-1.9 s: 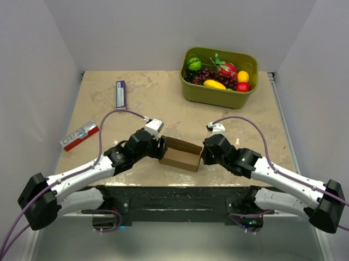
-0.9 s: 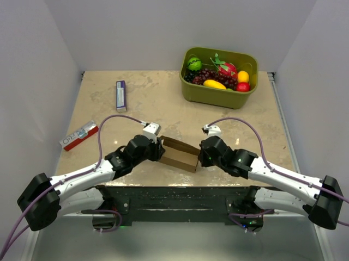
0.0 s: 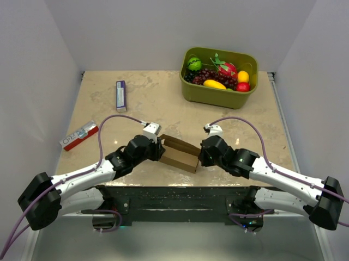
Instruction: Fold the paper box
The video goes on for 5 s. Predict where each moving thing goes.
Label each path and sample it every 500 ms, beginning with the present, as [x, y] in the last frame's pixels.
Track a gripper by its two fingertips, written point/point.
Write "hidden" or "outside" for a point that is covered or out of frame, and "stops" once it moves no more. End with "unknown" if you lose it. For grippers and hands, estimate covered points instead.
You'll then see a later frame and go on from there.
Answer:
robot's right gripper: [199, 157]/[199, 157] [198, 155]/[199, 155] [197, 155]/[198, 155] [189, 150]/[204, 145] [176, 152]/[186, 143] [171, 160]/[181, 148] [173, 161]/[184, 146] [176, 160]/[182, 151] [179, 155]/[194, 142] [194, 167]/[207, 162] [200, 166]/[204, 165]

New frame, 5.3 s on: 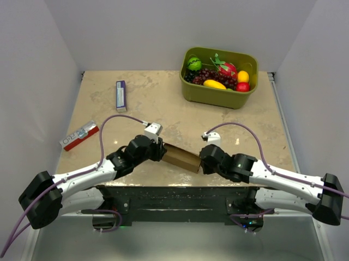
brown paper box: [182, 158] [182, 157] [184, 156] [187, 156] [189, 155] [190, 155] [191, 155] stops
robot's left gripper: [162, 148]/[166, 150] [163, 147]/[167, 149] [163, 147]/[167, 148] [167, 147]/[170, 149] [169, 147]/[172, 150] [170, 147]/[173, 150] [171, 148]/[174, 150] [171, 148]/[174, 150] [170, 147]/[175, 151] [162, 146]/[176, 156] [162, 143]/[175, 152]
robot's right gripper: [202, 164]/[203, 164] [202, 164]/[202, 164] [201, 162]/[201, 162] [204, 160]/[205, 160] [207, 159]/[207, 159] [208, 157]/[208, 157] [210, 159]/[210, 159] [208, 160]/[209, 160] [209, 161]/[212, 161] [206, 157]/[218, 157] [206, 157]/[218, 157]

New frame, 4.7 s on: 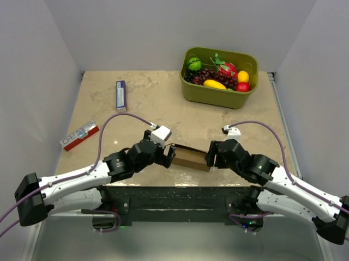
robot's left gripper: [160, 144]/[175, 154] [162, 142]/[173, 150] [164, 139]/[173, 146] [167, 142]/[173, 147] [171, 144]/[172, 145] stops
robot's right gripper: [206, 157]/[218, 157] [207, 158]/[217, 158] [211, 158]/[215, 158] [212, 157]/[213, 157] [212, 157]/[213, 157] [211, 156]/[213, 156] [206, 156]/[217, 155] [190, 157]/[195, 156] [183, 161]/[186, 160] [186, 160]/[189, 159] [188, 160]/[190, 159]

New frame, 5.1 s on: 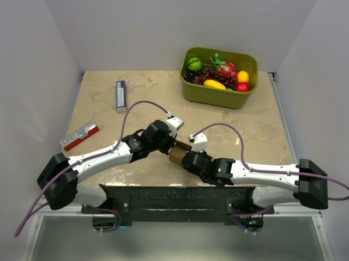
robot's left gripper: [173, 145]/[173, 145] [174, 145]/[174, 145] [174, 146]/[174, 146] [173, 148]/[173, 148] [173, 149]/[173, 149] [173, 149]/[173, 149] [173, 149]/[173, 149] [172, 149]/[173, 149] [164, 149]/[175, 156] [171, 131]/[184, 138] [169, 136]/[180, 142]
robot's right gripper: [188, 160]/[190, 159] [188, 159]/[190, 159] [188, 159]/[190, 159] [188, 159]/[190, 159] [185, 162]/[192, 161] [186, 157]/[195, 155] [196, 150]/[204, 150] [196, 153]/[203, 154] stops

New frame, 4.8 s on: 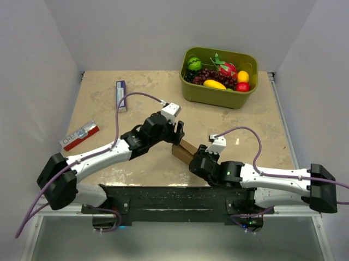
brown paper box: [190, 157] [190, 156] [190, 156] [191, 156] [191, 157] [191, 157] [189, 156] [187, 156] [185, 159] [182, 160] [181, 159]
robot's left gripper: [172, 127]/[184, 134] [170, 139]/[179, 143] [171, 140]/[179, 144] [171, 140]/[179, 144] [170, 139]/[180, 145] [170, 136]/[178, 141] [169, 142]/[173, 144] [165, 145]/[169, 147] [161, 148]/[168, 151] [158, 153]/[168, 157] [147, 126]/[162, 129]
robot's right gripper: [195, 154]/[202, 155] [196, 155]/[204, 156] [200, 158]/[213, 159] [205, 163]/[213, 165] [205, 164]/[210, 166] [204, 164]/[209, 165] [204, 164]/[208, 165] [202, 164]/[205, 164] [198, 168]/[203, 168] [191, 168]/[202, 169] [186, 146]/[204, 146]

